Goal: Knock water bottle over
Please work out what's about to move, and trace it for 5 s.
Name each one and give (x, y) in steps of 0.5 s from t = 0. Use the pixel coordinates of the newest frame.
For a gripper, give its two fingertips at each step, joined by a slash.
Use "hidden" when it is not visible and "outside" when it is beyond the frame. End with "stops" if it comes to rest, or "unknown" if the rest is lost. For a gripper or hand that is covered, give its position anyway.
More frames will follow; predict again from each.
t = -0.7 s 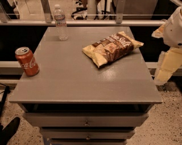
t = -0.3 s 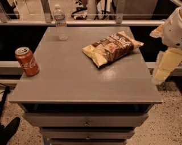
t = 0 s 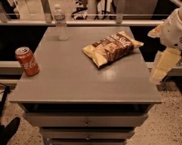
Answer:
clear plastic water bottle: (61, 23) (61, 23) (61, 23) (61, 23) (61, 23) (61, 23) (60, 23) (59, 23) (57, 23) (57, 23) (60, 20)
robot gripper: (154, 81)/(149, 35) (121, 61)/(125, 25) (102, 50)/(112, 20) (89, 43)/(101, 18) (70, 38)/(86, 19) (56, 31)/(70, 18) (47, 29)/(61, 17) (42, 29)/(56, 17) (46, 28)/(55, 19) (51, 26)/(56, 21) (55, 23)/(59, 19)

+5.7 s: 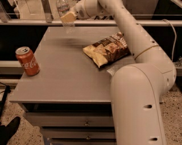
clear plastic water bottle: (66, 14) (66, 22) (67, 30) (66, 37) (62, 41) (60, 46) (59, 50) stops
robot gripper: (61, 19)/(65, 14) (64, 28)/(66, 21) (67, 36)/(67, 28) (68, 43)/(67, 34) (65, 48)/(62, 38) (63, 53)/(59, 42) (63, 57)/(57, 45) (67, 60)/(52, 41) (69, 62)/(51, 39) (71, 59)/(55, 37) (77, 53)/(69, 30)

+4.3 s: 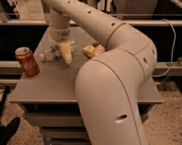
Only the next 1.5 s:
robot gripper: (69, 62)/(51, 39) (75, 55)/(64, 32) (80, 48)/(78, 25) (84, 44)/(87, 20)

